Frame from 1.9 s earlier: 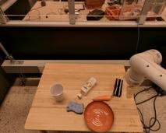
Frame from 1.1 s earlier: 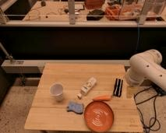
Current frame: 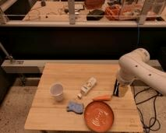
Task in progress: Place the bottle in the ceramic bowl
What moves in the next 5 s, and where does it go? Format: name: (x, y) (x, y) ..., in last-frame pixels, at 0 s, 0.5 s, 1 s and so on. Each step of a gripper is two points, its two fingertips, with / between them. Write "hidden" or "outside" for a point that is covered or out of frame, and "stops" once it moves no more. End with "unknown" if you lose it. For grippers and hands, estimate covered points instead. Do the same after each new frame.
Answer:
robot's right gripper: (122, 94)/(117, 76) (118, 94)/(112, 75) (114, 93)/(107, 75) (110, 91)/(102, 74) (107, 89)/(98, 73) (106, 87)/(95, 72) (104, 86)/(93, 72) (103, 85)/(91, 72) (101, 85)/(89, 72) (99, 85)/(87, 73) (98, 85)/(85, 74)

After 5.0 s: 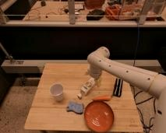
white plastic bottle: (87, 87) (87, 87) (87, 87) (87, 87) (87, 87) (87, 87) (87, 88) (90, 87) (93, 87) (97, 86) (101, 87)
robot's right gripper: (98, 85)/(85, 74) (96, 86)/(83, 76) (95, 87)/(82, 77) (94, 88)/(80, 78) (93, 89)/(80, 80) (92, 91)/(79, 82) (87, 90)/(81, 85) (87, 87)/(86, 86) (89, 87)/(88, 86) (92, 87)/(91, 87) (96, 88)/(95, 87)

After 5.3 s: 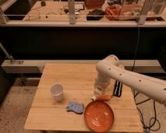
white plastic bottle: (102, 87) (104, 90) (106, 93) (106, 96) (107, 99) (107, 100) (107, 100) (107, 100) (106, 101) (105, 103) (102, 107)
robot's right gripper: (98, 89)/(97, 88) (100, 91)/(99, 90) (102, 94)/(100, 93) (102, 97)/(101, 96) (102, 100)/(101, 99) (102, 101)/(101, 100) (104, 103)/(99, 100) (104, 103)/(99, 100) (106, 104)/(97, 99) (107, 105)/(96, 99) (108, 105)/(95, 99)

